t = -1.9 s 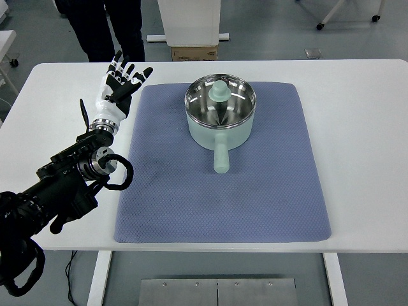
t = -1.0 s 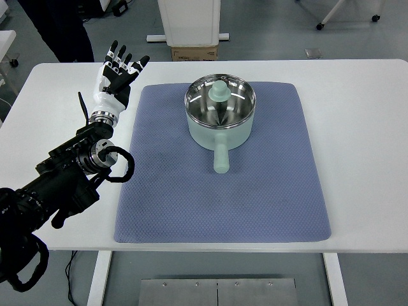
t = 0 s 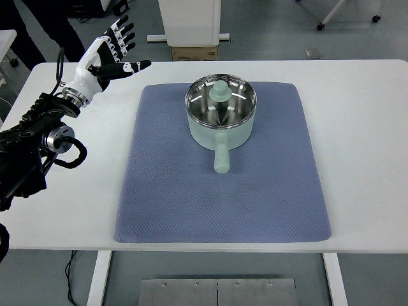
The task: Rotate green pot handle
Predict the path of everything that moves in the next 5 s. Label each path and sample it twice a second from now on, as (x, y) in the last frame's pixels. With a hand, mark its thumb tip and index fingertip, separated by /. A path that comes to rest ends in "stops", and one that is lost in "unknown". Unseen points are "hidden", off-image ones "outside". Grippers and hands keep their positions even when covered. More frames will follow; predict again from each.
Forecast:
black and white robot hand: (150, 63)/(126, 17) (157, 54)/(152, 2) (175, 97)/(217, 36) (189, 123)/(251, 88) (196, 150)/(265, 135) (193, 171)/(260, 166) (195, 181)/(261, 180) (193, 185)/(258, 183) (188, 190)/(251, 187) (181, 190)/(243, 188) (171, 189)/(233, 186)

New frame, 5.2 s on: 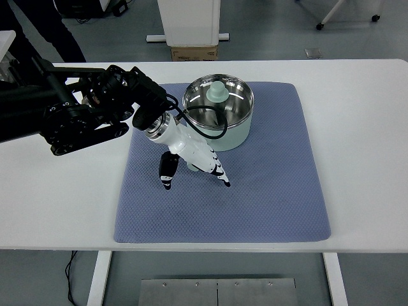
green pot with lid and handle: (217, 115) (214, 115) (211, 114) (210, 113) (207, 112) stops
black and white robot hand: (168, 189)/(229, 185) (156, 183)/(216, 177) (142, 181)/(203, 173) (134, 177)/(194, 168) (118, 167)/(177, 154) (114, 160)/(170, 143) (117, 158)/(171, 138) (128, 141)/(183, 114) (153, 100)/(196, 44) (158, 57)/(161, 1) (131, 6)/(96, 0)

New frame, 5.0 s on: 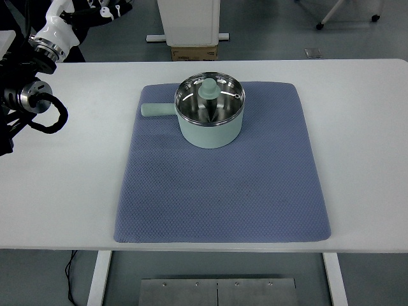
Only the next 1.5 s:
black and white robot hand: (131, 6)/(96, 0) (121, 20)/(79, 1) (135, 46)/(102, 28) (140, 63)/(112, 50)

